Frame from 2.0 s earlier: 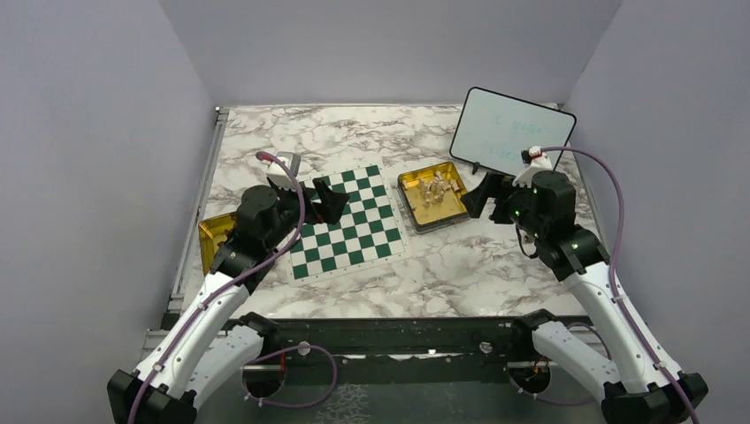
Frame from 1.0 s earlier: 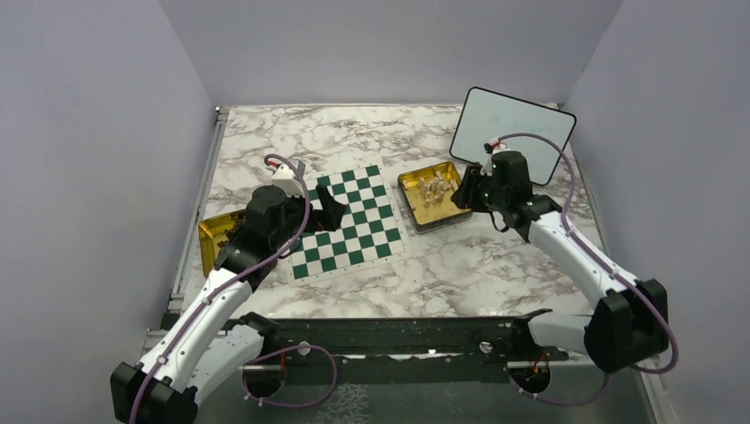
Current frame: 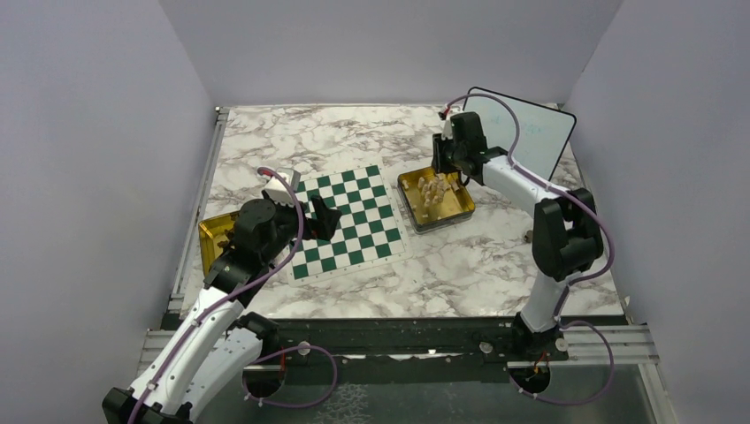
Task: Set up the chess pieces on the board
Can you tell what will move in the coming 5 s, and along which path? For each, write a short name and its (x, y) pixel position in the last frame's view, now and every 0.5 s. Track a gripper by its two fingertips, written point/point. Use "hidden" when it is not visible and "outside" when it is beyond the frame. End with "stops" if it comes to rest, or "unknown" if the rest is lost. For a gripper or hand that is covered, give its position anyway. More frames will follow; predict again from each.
light wooden chess piece: (442, 185) (442, 185) (442, 185) (441, 183) (432, 177) (402, 200) (374, 230) (357, 250) (357, 253) (357, 253) hidden
robot's left gripper: (307, 205)/(340, 211) (306, 207)/(339, 214) (306, 208)/(339, 215) (306, 208)/(339, 215) (303, 207)/(336, 214) (280, 201)/(317, 204) (263, 201)/(301, 200) (252, 204)/(291, 199) stops
robot's right gripper: (433, 165)/(441, 164) (433, 176)/(440, 174) (433, 179)/(438, 178) (437, 177)/(437, 176) (433, 163)/(433, 163) (390, 199)/(391, 199) (364, 232)/(365, 232) (355, 240)/(356, 240) (354, 245)/(355, 244) stops

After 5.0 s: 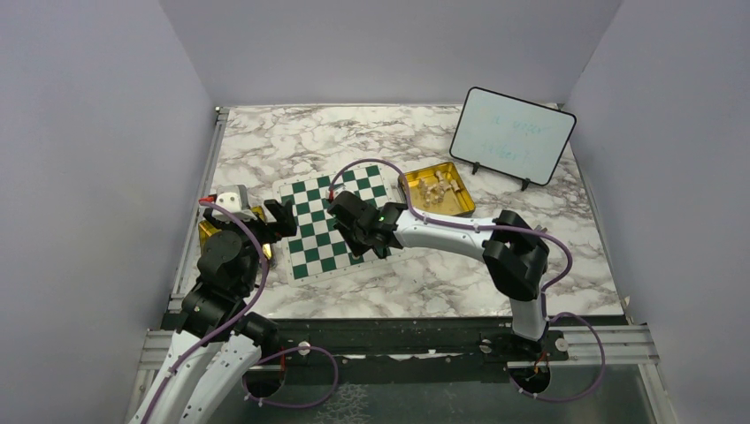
robot's left gripper: (249, 204)/(288, 199) (249, 204)/(288, 199) (249, 204)/(288, 199) (249, 204)/(288, 199) (249, 204)/(288, 199) (259, 204)/(297, 201) (284, 211)/(320, 213) stops
robot's right gripper: (354, 247)/(354, 247) (354, 248)/(355, 247) (354, 247)/(354, 247) (352, 249)/(356, 246) (348, 248)/(360, 240) (370, 223)/(381, 218) (405, 208)/(416, 205) (438, 181)/(448, 179) stops

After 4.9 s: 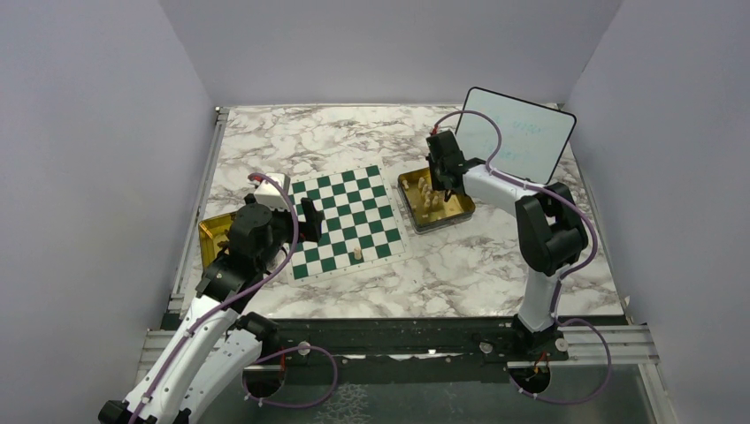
light wooden chess piece: hidden hidden (442, 182) (418, 194) (401, 199) (393, 193) (388, 187) (385, 196) hidden hidden hidden
light wooden pawn: hidden hidden hidden hidden hidden (396, 195) (364, 222) (338, 224) (330, 231) (327, 243) (326, 252)
robot's left gripper: (285, 209)/(321, 212) (285, 209)/(321, 212) (285, 209)/(321, 212) (302, 213)/(334, 214) (326, 202)/(353, 204) (338, 192)/(362, 193) (352, 191)/(371, 187) (322, 186)/(349, 182) (275, 167)/(313, 164) (246, 162)/(286, 157) (242, 166)/(282, 160)
robot's right gripper: (439, 182)/(444, 182) (442, 172)/(447, 171) (439, 169)/(444, 168) (413, 190)/(417, 187) (399, 198)/(402, 194) (394, 184)/(398, 182) (386, 173)/(390, 173) (391, 185)/(395, 184) (353, 212)/(357, 210) (339, 241)/(343, 238) (337, 249)/(341, 246)

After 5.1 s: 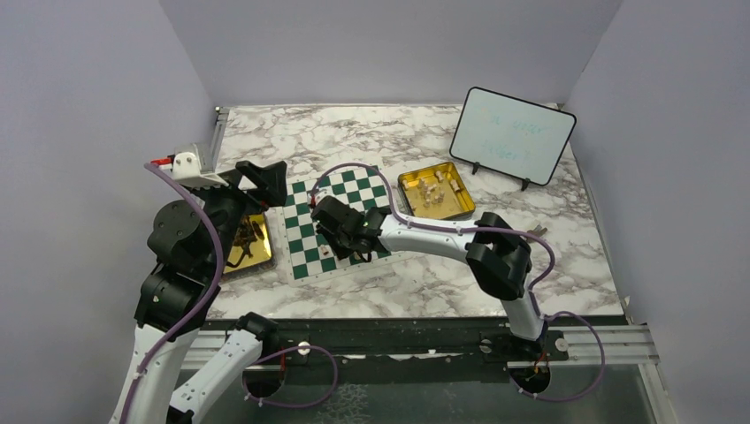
light wooden pawn: (327, 252) (327, 252) (327, 252) (327, 252) hidden hidden hidden hidden hidden (359, 209) (359, 210)
robot's left gripper: (242, 167)/(282, 161) (241, 169)/(282, 162) (243, 170)/(283, 163) (243, 170)/(283, 164) (244, 171)/(284, 165) (241, 172)/(281, 166) (236, 171)/(278, 165) (249, 181)/(287, 174) (282, 187)/(308, 181) (342, 205)/(354, 205) (354, 206)/(361, 206)
robot's right gripper: (336, 251)/(340, 248) (337, 253)/(341, 250) (338, 254)/(342, 251) (337, 255)/(343, 250) (331, 255)/(342, 247) (321, 251)/(329, 244) (323, 253)/(328, 248) (326, 247)/(329, 243) (351, 211)/(355, 207) stops

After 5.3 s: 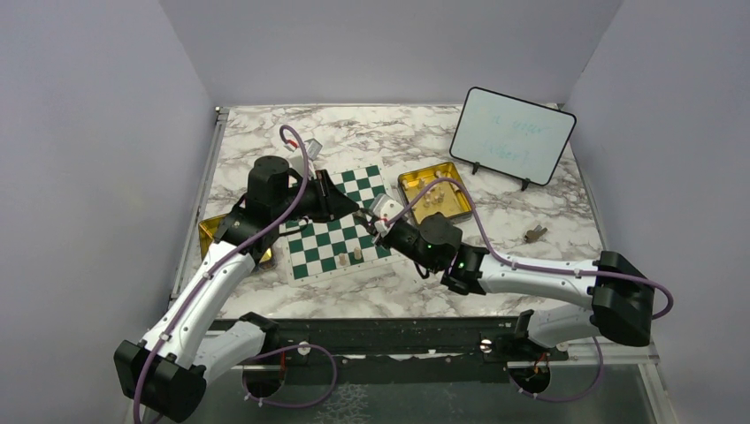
light wooden pawn: (360, 211) (363, 211) hidden hidden hidden hidden hidden hidden hidden (380, 238) (380, 238)
robot's left gripper: (356, 205)/(359, 205) (359, 204)/(360, 204) (365, 208)/(365, 208) (381, 211)/(382, 211) (378, 222)/(378, 222) (379, 228)/(379, 228) (379, 232)/(380, 232) (378, 232)/(382, 233) (380, 218)/(392, 219) (344, 197)/(373, 196) (316, 206)/(349, 215)
robot's right gripper: (355, 215)/(358, 210) (356, 226)/(368, 210) (393, 218)/(420, 204) (431, 216)/(463, 214) (438, 216)/(470, 215) (439, 216)/(471, 215) (439, 216)/(471, 216) (438, 217)/(470, 217) (435, 213)/(463, 213) (428, 186)/(440, 185) (422, 185)/(430, 184)

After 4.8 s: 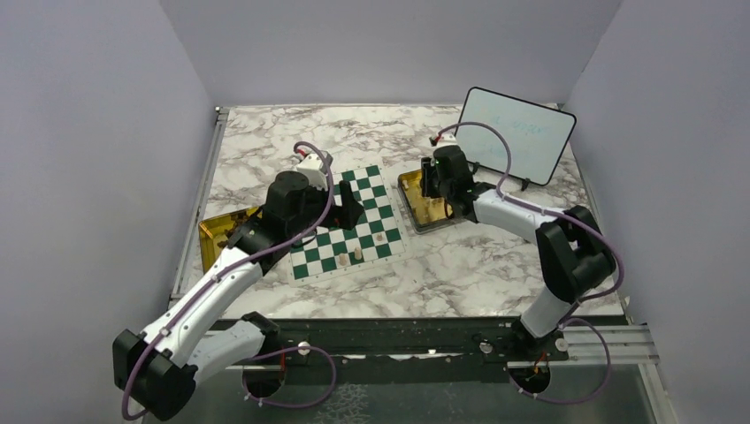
robot's left gripper: (331, 201)/(362, 208) (306, 207)/(341, 215) (304, 206)/(339, 214) (303, 206)/(338, 213) (303, 206)/(338, 213) (303, 206)/(338, 213) (301, 206)/(336, 213) (300, 206)/(336, 212) (300, 206)/(335, 212) (301, 208)/(336, 213) (331, 216)/(359, 216)
robot's right gripper: (423, 182)/(432, 181) (423, 188)/(430, 186) (426, 188)/(429, 187) (428, 185)/(430, 185) (425, 181)/(433, 179) (423, 183)/(430, 181) (426, 184)/(428, 183) (429, 174)/(430, 174) (429, 182)/(430, 181) (426, 189)/(427, 188) (418, 202)/(419, 201)

